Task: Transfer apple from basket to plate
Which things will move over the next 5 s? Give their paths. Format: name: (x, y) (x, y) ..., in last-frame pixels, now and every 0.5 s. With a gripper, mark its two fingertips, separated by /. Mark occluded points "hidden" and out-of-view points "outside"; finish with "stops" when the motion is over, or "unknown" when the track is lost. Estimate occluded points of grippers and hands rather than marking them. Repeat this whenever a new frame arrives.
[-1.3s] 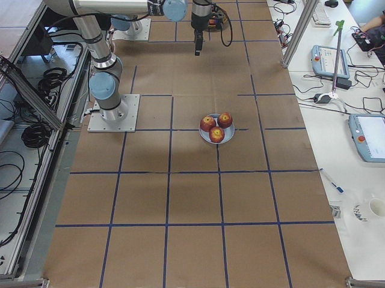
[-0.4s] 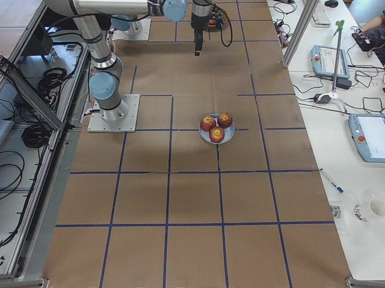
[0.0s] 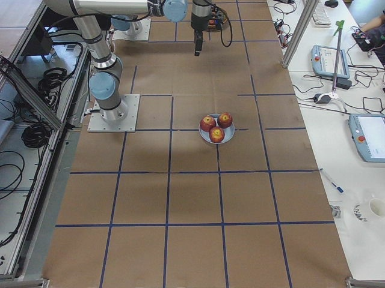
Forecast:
robot's left gripper: outside outside/(201, 2) outside/(202, 1) outside/(211, 7) (218, 8)/(214, 14) (220, 16)/(215, 21) (218, 18)/(213, 24) (216, 22)/(212, 26) (218, 19)/(216, 22) (217, 34)/(217, 38) (214, 54)/(215, 60)

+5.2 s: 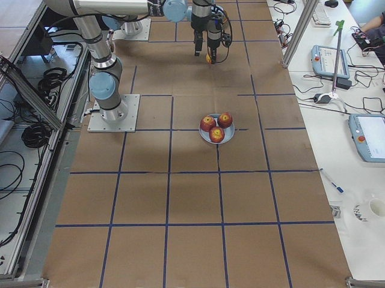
robot's left gripper: (213, 59)/(213, 64) (212, 61)/(212, 67) (211, 62)/(212, 68) (211, 62)/(211, 69) (211, 60)/(212, 68) (214, 39)/(214, 48) outside/(199, 7) outside outside stops
robot's right gripper: (196, 45)/(197, 56) (196, 45)/(197, 56) (196, 45)/(197, 56) (197, 44)/(198, 56) (200, 44)/(200, 56) (205, 44)/(205, 56) (209, 46)/(209, 57) (213, 44)/(213, 55) (216, 44)/(216, 54) (216, 48)/(215, 57) (213, 53)/(213, 63)

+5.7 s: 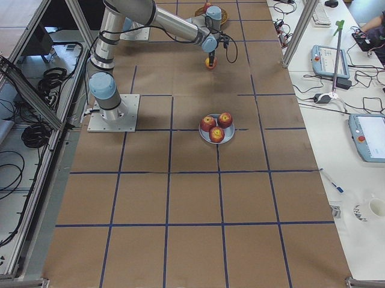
yellow-red apple: (211, 62) (213, 57) (215, 52) (217, 71) (218, 91) (218, 107) (218, 115) (218, 118) stops
robot's left gripper: outside outside outside outside outside stops
robot's right gripper: (212, 58)/(211, 67) (214, 60)/(213, 66) (217, 53)/(217, 58) (220, 55)/(221, 61) (220, 81)/(222, 88) (218, 106)/(221, 114) (217, 113)/(220, 121) (218, 115)/(221, 123) (217, 112)/(222, 124) (219, 101)/(225, 115) (212, 70)/(216, 83)

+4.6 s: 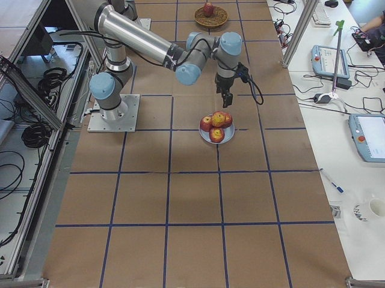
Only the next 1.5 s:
robot's right gripper: (219, 93)/(224, 107) (208, 61)/(211, 74) (197, 44)/(198, 56) (196, 40)/(197, 52)

